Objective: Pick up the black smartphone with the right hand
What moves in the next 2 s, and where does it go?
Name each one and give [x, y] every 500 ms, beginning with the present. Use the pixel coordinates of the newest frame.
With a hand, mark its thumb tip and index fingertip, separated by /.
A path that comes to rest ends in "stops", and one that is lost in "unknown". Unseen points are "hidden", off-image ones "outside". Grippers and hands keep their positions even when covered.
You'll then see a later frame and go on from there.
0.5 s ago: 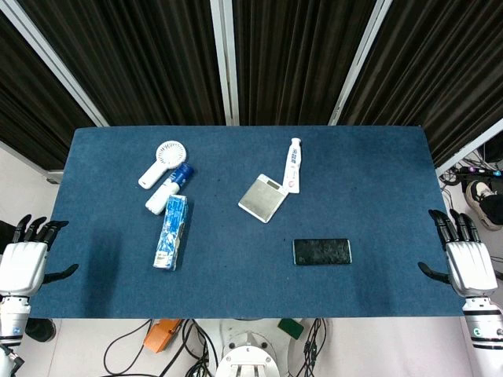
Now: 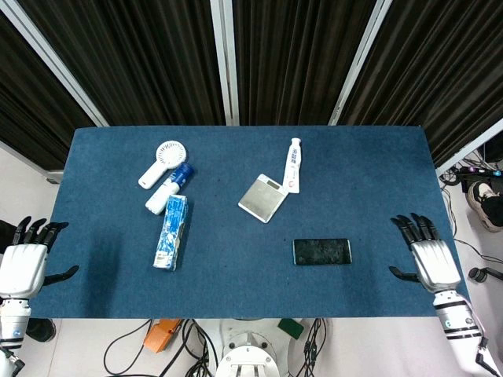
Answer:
black smartphone: [322, 251] [322, 251] [322, 251] [322, 250] [324, 241]
right robot hand: [389, 267]/[391, 218] [343, 266]/[337, 232] [331, 269]/[324, 236] [330, 265]/[322, 236] [332, 248]/[324, 229]

